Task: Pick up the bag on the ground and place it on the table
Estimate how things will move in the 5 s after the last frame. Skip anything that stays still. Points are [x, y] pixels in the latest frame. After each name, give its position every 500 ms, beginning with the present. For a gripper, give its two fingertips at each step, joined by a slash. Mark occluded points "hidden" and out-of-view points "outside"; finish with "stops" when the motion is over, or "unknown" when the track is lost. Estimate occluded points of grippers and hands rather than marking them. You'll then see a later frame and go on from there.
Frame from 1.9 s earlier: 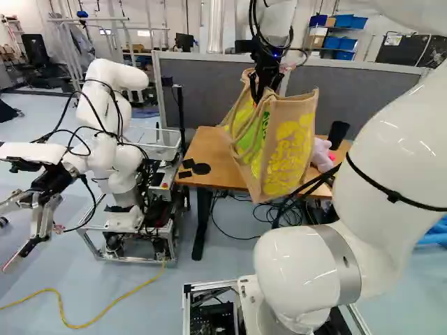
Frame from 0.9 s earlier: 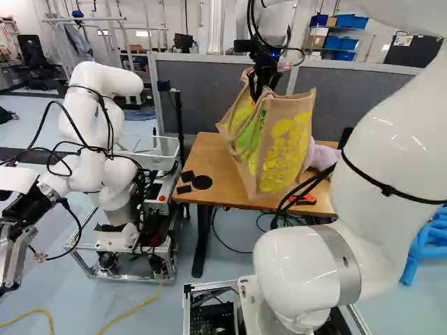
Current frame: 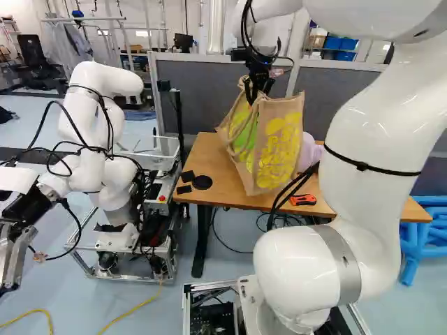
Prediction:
burlap tote bag with yellow print: [263, 139] [259, 144] [257, 147] [256, 150] [255, 151] [255, 152] [255, 153] [254, 153] [254, 153] [251, 146] [248, 138]
robot's right gripper: [253, 117]/[254, 117] [250, 122]/[251, 122] [248, 127]/[250, 127] [246, 127]/[252, 127] [237, 125]/[261, 123] [236, 121]/[265, 119] [238, 115]/[268, 112] [240, 108]/[271, 106] [240, 103]/[273, 101] stops

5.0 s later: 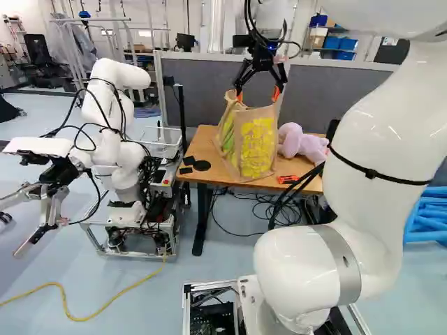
burlap tote bag with yellow print: [248, 138] [244, 130] [226, 123] [222, 119] [220, 115] stops
robot's right gripper: [240, 103]/[273, 101] [240, 103]/[273, 101] [240, 103]/[273, 101] [240, 103]/[273, 101] [240, 103]/[273, 101] [240, 103]/[273, 101] [240, 105]/[271, 103] [238, 109]/[269, 107] [235, 115]/[265, 112] [233, 121]/[261, 119] [230, 129]/[258, 127]

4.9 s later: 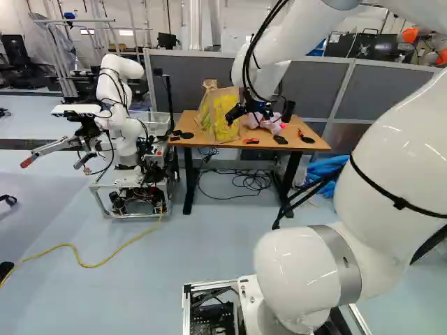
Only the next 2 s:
robot's right gripper: [231, 127]/[259, 125] [229, 134]/[257, 133] [229, 140]/[257, 139] [230, 145]/[259, 144] [230, 148]/[260, 147]

